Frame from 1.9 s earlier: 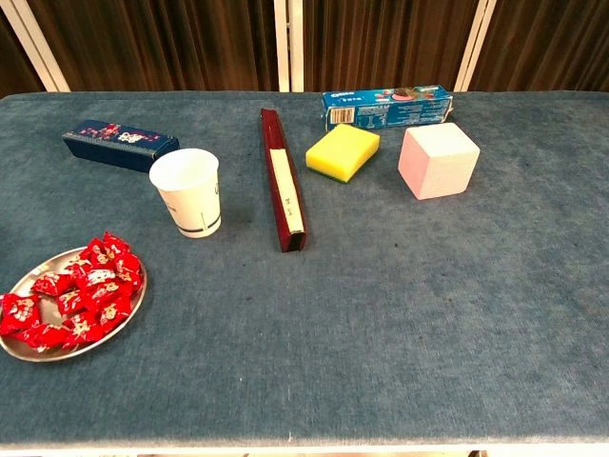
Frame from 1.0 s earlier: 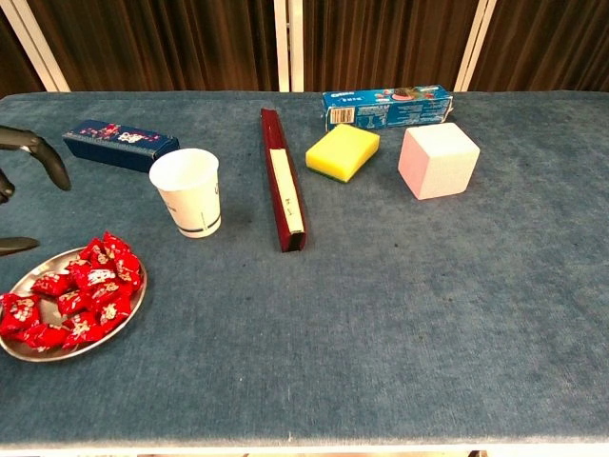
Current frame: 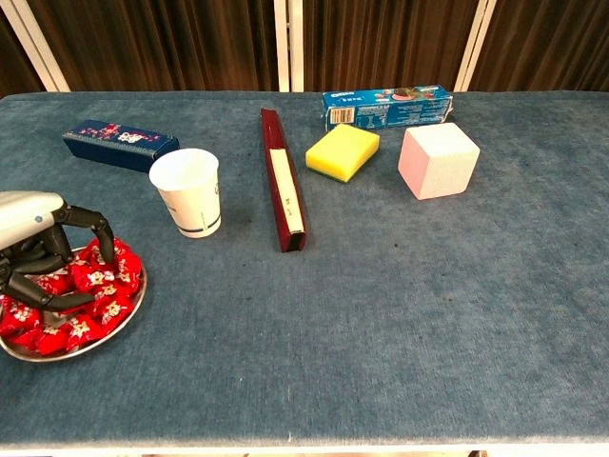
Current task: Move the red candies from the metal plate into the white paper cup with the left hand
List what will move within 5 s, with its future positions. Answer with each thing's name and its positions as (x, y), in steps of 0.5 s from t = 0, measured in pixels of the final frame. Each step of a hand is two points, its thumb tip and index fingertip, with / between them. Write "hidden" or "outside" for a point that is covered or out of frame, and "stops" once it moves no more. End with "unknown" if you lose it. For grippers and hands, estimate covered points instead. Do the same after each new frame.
red wrapped candy: (94, 276) (97, 280) (85, 216) (156, 155) hidden hidden hidden hidden hidden hidden hidden
red wrapped candy: (128, 270) (128, 270) (127, 271) (127, 271) (127, 271) (127, 271) (128, 271) (128, 271) (122, 264) (118, 171) (187, 117)
left robot hand: (92, 297)/(109, 260) (98, 288)/(97, 269) (86, 222)/(79, 208) (159, 158)/(151, 146) (123, 161)/(128, 130) (103, 208)/(121, 162) (140, 268)/(158, 230) (134, 274)/(145, 248) (130, 266)/(130, 247) (128, 171)/(125, 150) (197, 115)/(191, 95)

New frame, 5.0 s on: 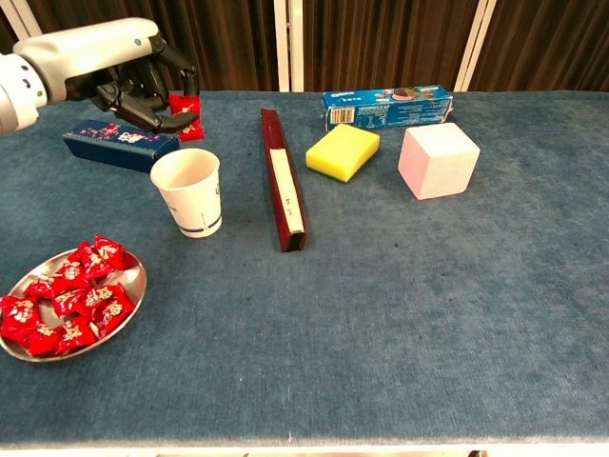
red wrapped candy: (112, 253) (112, 253) (112, 253) (112, 253) (111, 253) (103, 250) (80, 241) (115, 160) (168, 142) (191, 166) (197, 178)
red wrapped candy: (91, 261) (91, 261) (92, 261) (92, 262) (89, 261) (84, 261) (79, 264) stops
red wrapped candy: (43, 288) (43, 288) (43, 288) (43, 288) (42, 288) (39, 289) (32, 293) stops
left robot hand: (197, 115)/(191, 95) (113, 142)/(115, 115) (69, 192)/(78, 162) (113, 257)/(128, 227) (110, 265)/(121, 238) (103, 260)/(108, 238) (85, 251)/(85, 229) (121, 171)/(120, 146) (172, 151)/(173, 129) (130, 148)/(139, 116) (81, 214)/(98, 179)

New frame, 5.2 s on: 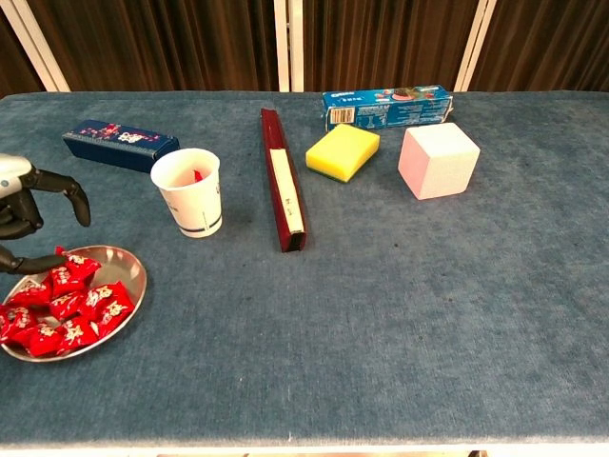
red wrapped candy: (78, 264) (78, 263) (76, 267) (88, 224) (128, 164) (183, 179) stops
red wrapped candy: (66, 279) (57, 272) (44, 276) (46, 278) (49, 279) (49, 279) (50, 279) (50, 279) (49, 276) (51, 274) (65, 248)
red wrapped candy: (29, 294) (27, 297) (20, 299) (21, 297) (25, 294) (25, 294) (25, 294) (25, 296) (22, 295) stops
left robot hand: (67, 259)/(86, 225) (69, 276)/(86, 248) (68, 278)/(77, 256) (85, 233)/(87, 213) (122, 165)/(125, 144) (164, 157)/(174, 139) (75, 189)/(89, 163) (50, 275)/(72, 241) (48, 289)/(68, 257) (48, 288)/(63, 264) (67, 258)/(75, 237)

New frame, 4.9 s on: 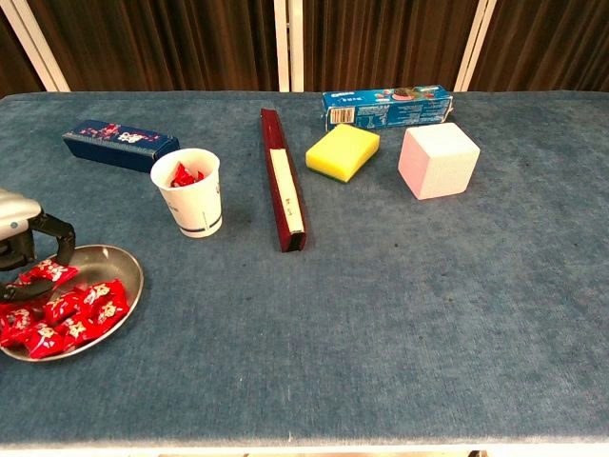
red wrapped candy: (50, 274) (124, 141) (185, 149) (187, 184) (187, 184) (187, 184) (187, 184) (187, 184) (187, 184) (187, 184) hidden
red wrapped candy: (19, 292) (24, 291) (24, 291) (24, 291) (24, 291) (24, 291) (24, 292) (53, 248) (132, 164) (189, 156) (187, 182)
left robot hand: (52, 285)/(62, 264) (125, 151)/(129, 129) (180, 156)/(187, 136) (91, 154)/(107, 118) (26, 266)/(42, 226) (32, 301)/(44, 267) (24, 304)/(34, 276) (54, 256)/(54, 237) (132, 171)/(132, 153) (173, 146)/(178, 123) (131, 185)/(145, 147)

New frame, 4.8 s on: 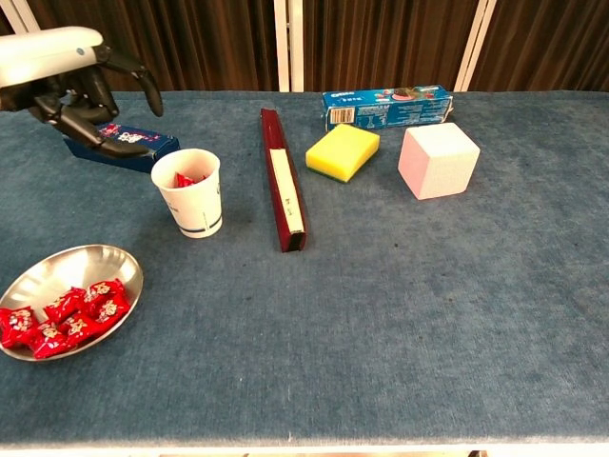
red wrapped candy: (64, 305) (64, 305) (65, 304) (67, 301) (69, 302) (76, 237) (151, 157) (186, 171) (190, 179) stops
left robot hand: (147, 150)/(159, 114) (106, 236)/(124, 197) (71, 299)/(93, 258) (60, 316)/(79, 281) (69, 315)/(77, 287) (75, 246)/(80, 220) (154, 164)/(154, 140) (162, 154)/(168, 125) (101, 214)/(116, 177) (120, 286)/(140, 245) (124, 311)/(140, 273)

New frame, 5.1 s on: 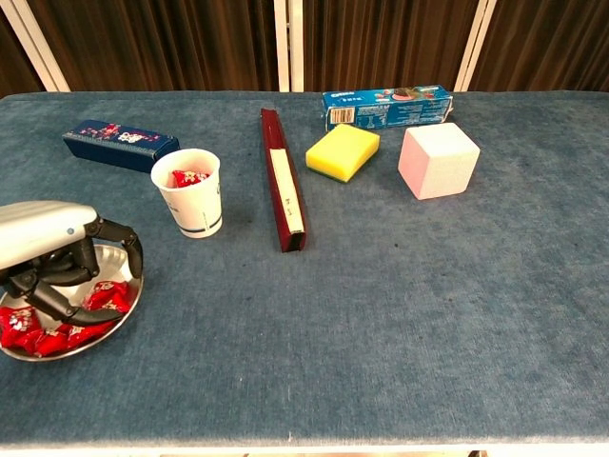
red wrapped candy: (111, 309) (105, 302) (101, 300) (97, 274) (98, 197) (178, 125) (191, 164) (193, 169) stops
red wrapped candy: (105, 294) (95, 288) (78, 289) (73, 290) (73, 290) (73, 290) (73, 290) (73, 290) (75, 290) (71, 292) (96, 201)
red wrapped candy: (83, 331) (79, 331) (70, 329) (66, 324) (65, 322) (65, 322) (65, 322) (65, 322) (65, 322) (68, 323) (71, 325)
red wrapped candy: (18, 326) (17, 327) (15, 322) (16, 318) (20, 312) stops
left robot hand: (123, 314)/(137, 277) (101, 315)/(116, 280) (96, 312)/(99, 287) (95, 286)/(93, 263) (102, 205)/(93, 183) (179, 131)/(171, 111) (150, 148)/(156, 122) (73, 230)/(94, 200) (57, 285)/(80, 255) (65, 302)/(79, 280) (93, 212)/(101, 191)

